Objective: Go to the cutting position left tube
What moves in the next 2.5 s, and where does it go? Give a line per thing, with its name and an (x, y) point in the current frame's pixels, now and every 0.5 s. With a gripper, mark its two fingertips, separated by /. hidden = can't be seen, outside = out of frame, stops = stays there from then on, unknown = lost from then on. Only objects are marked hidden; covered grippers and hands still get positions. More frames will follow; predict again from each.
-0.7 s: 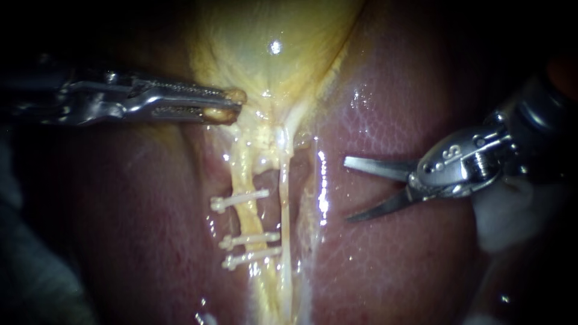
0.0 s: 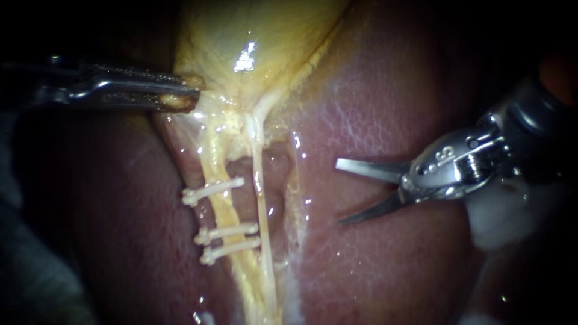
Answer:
right gripper: (336, 163)/(339, 222) (302, 174)/(298, 231) (268, 185)/(258, 240) (234, 196)/(218, 248) (196, 200)/(192, 247) (166, 203)/(172, 246)

